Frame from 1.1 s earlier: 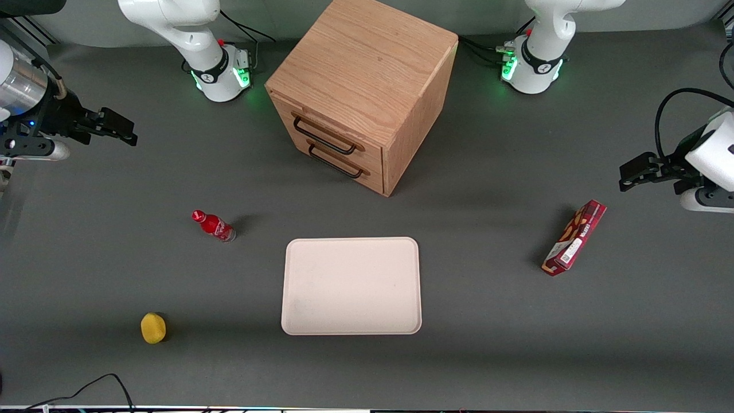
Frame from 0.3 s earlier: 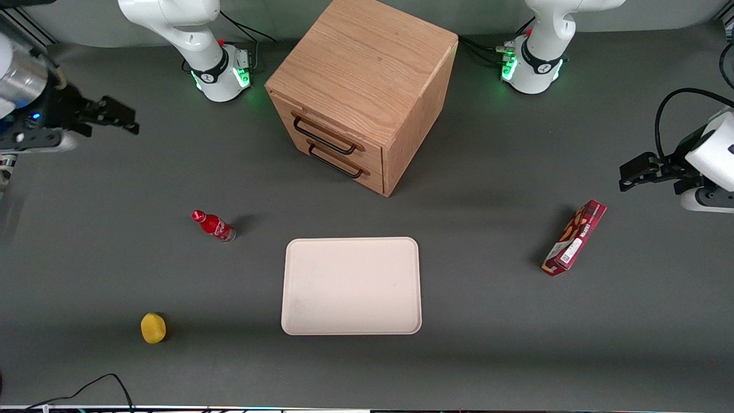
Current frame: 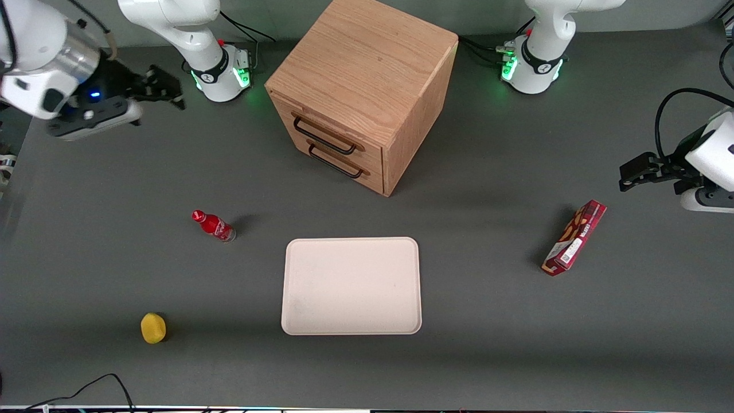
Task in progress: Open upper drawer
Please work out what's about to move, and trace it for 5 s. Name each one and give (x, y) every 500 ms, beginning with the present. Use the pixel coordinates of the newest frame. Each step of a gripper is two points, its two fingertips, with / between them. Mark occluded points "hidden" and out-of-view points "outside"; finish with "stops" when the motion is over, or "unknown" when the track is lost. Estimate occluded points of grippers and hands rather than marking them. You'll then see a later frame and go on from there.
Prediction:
wooden upper drawer with black handle: (356, 93) (356, 93) (356, 93) (356, 93) (356, 93) (356, 93) (356, 93) (356, 93) (352, 98) (343, 111) (332, 128)
gripper: (140, 121)/(182, 107) (212, 135)/(235, 98) (260, 151)/(281, 117) (278, 154)/(302, 124) (293, 158)/(316, 130) (299, 162)/(321, 134) (300, 165)/(321, 137) (301, 166)/(322, 138) (297, 171)/(318, 143) (289, 188)/(310, 160) (275, 206)/(296, 178)

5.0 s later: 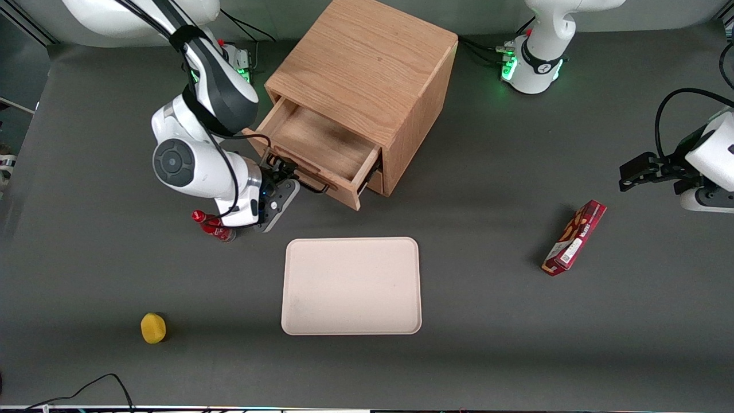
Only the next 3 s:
wooden upper drawer with black handle: (331, 128) (321, 144) (315, 153) (309, 162) (304, 170) stops
gripper: (274, 206)/(295, 178) (255, 222)/(275, 192) (255, 234)/(275, 204) (249, 244)/(270, 214) (241, 251)/(263, 222) (231, 249)/(253, 218) (185, 198)/(221, 169)

